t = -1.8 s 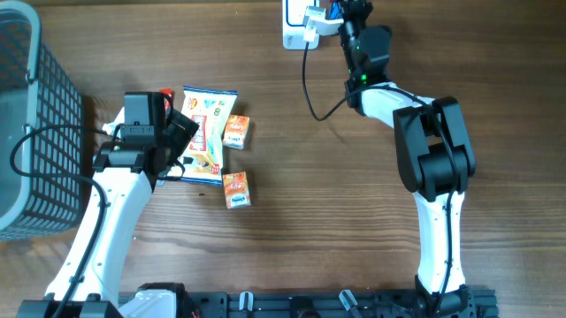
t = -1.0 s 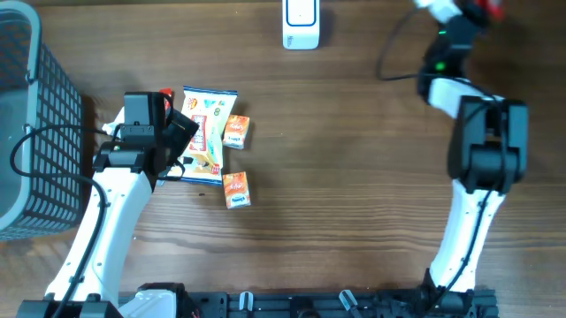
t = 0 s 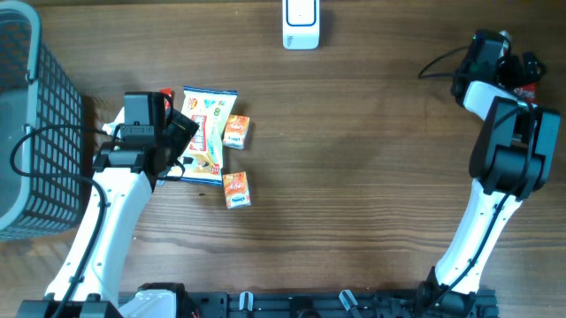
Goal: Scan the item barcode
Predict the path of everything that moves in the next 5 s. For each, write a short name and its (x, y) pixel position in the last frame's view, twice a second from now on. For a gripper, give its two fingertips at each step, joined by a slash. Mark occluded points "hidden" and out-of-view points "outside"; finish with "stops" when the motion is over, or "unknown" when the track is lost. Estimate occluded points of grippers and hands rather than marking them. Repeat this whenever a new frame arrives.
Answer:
robot's right gripper: (508, 80)/(546, 67) (489, 83)/(526, 69) (435, 70)/(476, 70) (395, 57)/(425, 71) (393, 86)/(424, 108) (409, 98)/(446, 120) (414, 102)/(452, 124) (404, 100)/(438, 123) (428, 105)/(468, 130) (449, 125)/(494, 157) (448, 132)/(493, 163)

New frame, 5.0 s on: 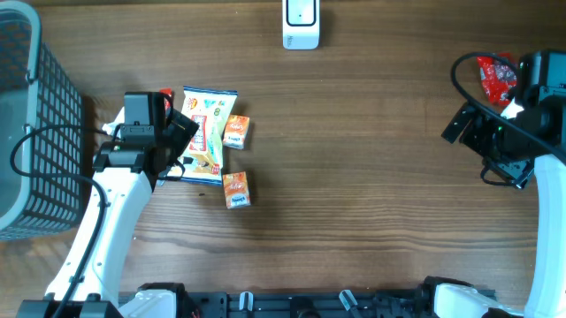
small orange tissue pack: (236, 190) (236, 190) (236, 190) (236, 190) (236, 190) (246, 185) (262, 178) hidden (260, 174) stops
robot's left gripper: (160, 163)/(184, 126) (176, 165)/(199, 129) (184, 179)/(214, 149) (209, 183)/(244, 168) (212, 199)/(236, 188) (223, 199)/(244, 188) (259, 192)/(277, 184) (296, 196)/(314, 189) (237, 179)/(274, 165) (139, 192)/(174, 158) (129, 203)/(159, 164)
robot's right gripper: (448, 132)/(493, 163) (452, 114)/(494, 146) (447, 105)/(484, 141) (397, 111)/(436, 133) (360, 116)/(401, 130) (362, 115)/(403, 131) (362, 115)/(403, 131) (362, 113)/(403, 129) (362, 110)/(402, 127) (319, 113)/(360, 120) (263, 156)/(296, 163)

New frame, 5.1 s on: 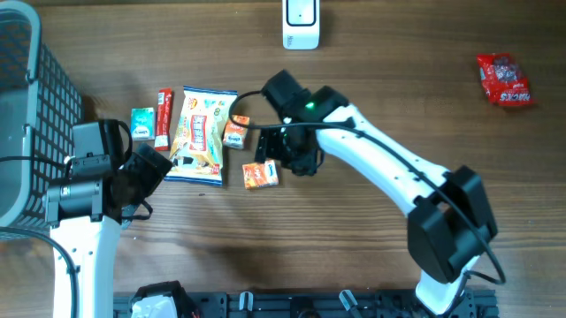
small orange tissue pack: (260, 174) (260, 174) (261, 175) (278, 177) (290, 178) (290, 178) (290, 178) (289, 178) (284, 181) (281, 181) (315, 179)
robot's right gripper: (258, 162)/(290, 171) (237, 174)/(265, 188) (254, 167)/(283, 184) (291, 167)/(318, 178) (280, 160)/(312, 143) (289, 166)/(316, 147) (284, 176)/(307, 163) (280, 180)/(299, 175) (288, 180)/(296, 180) (290, 180)/(291, 180) (327, 178)/(328, 178)

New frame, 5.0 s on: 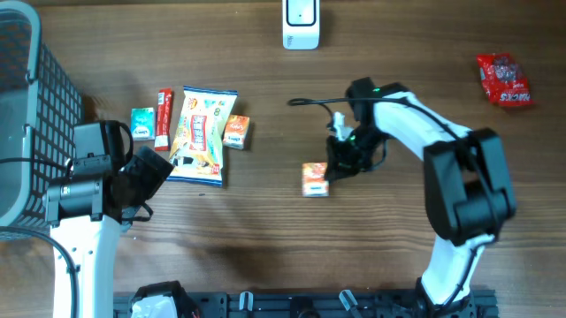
small orange tissue pack: (315, 179) (366, 160) (363, 167) (367, 166) (368, 166) (368, 166) (367, 166) (372, 169) (381, 170) hidden hidden
robot's right gripper: (327, 178)/(328, 178) (373, 159)/(373, 159) (359, 167)/(360, 167) (358, 164)/(380, 172) (358, 162)/(395, 183) (368, 163)/(400, 190) (360, 160)/(383, 184) (372, 174)/(373, 175) (384, 170)/(385, 170) (365, 173)/(366, 173) (372, 158)/(373, 158)

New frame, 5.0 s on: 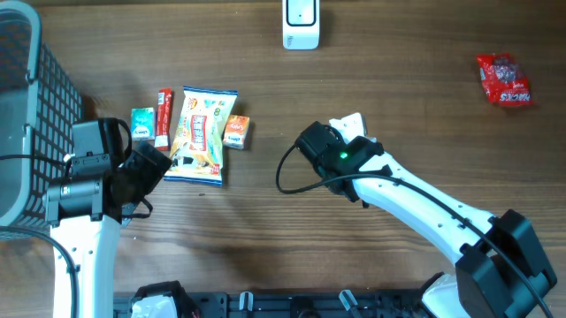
small orange tissue pack: hidden (365, 145) (366, 155) hidden hidden hidden (341, 181) (341, 181) (341, 181) (341, 182) (339, 176)
robot's right gripper: (372, 158)/(373, 158) (370, 146)/(371, 145) (361, 164)/(361, 163) (344, 176)/(347, 174) (339, 188)/(346, 182) (329, 179)/(347, 165) (329, 163)/(368, 152) (362, 160)/(388, 167) (350, 176)/(366, 184) (341, 179)/(350, 186) (344, 187)/(344, 188)

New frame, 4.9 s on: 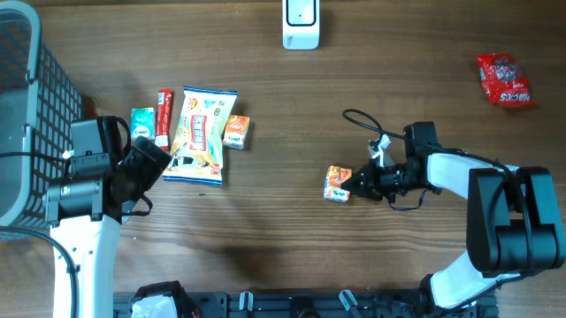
small orange tissue pack: (338, 184) (342, 145) (329, 124) (311, 110) (308, 97) (315, 84) (321, 73) hidden hidden (325, 7) hidden
robot's right gripper: (344, 187)/(345, 188) (348, 154)/(348, 154) (355, 115)/(354, 115) (312, 118)/(312, 118) (319, 102)/(319, 103) (319, 98)/(319, 98) (334, 83)/(335, 84) outside outside (325, 6)/(326, 4) (428, 1)/(429, 0)

